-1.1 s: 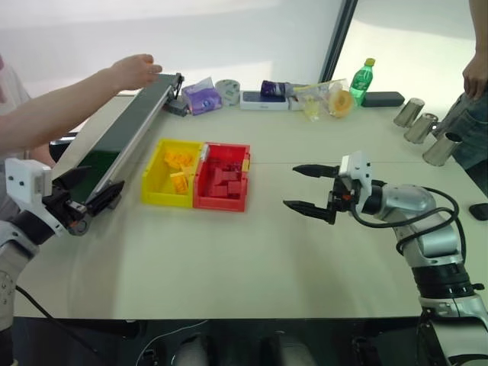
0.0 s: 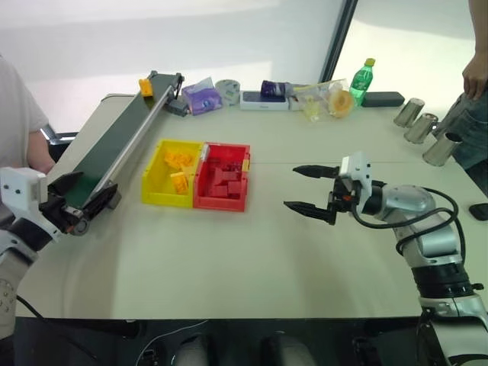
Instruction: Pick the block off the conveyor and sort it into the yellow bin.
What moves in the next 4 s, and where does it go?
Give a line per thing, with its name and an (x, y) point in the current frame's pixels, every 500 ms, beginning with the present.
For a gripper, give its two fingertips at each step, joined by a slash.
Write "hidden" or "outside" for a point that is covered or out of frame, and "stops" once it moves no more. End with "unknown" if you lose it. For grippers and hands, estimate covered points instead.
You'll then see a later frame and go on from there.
yellow toy block: (146, 88) (134, 100) (123, 115) (111, 129) (94, 148) (87, 159) (87, 163) (165, 153) (167, 176)
left gripper: (83, 172)/(117, 185) (62, 183)/(101, 191) (39, 192)/(83, 194) (19, 191)/(66, 186) (36, 169)/(76, 167) (57, 164)/(90, 164) (72, 160)/(97, 158) (157, 144)/(178, 145) (162, 139)/(189, 144)

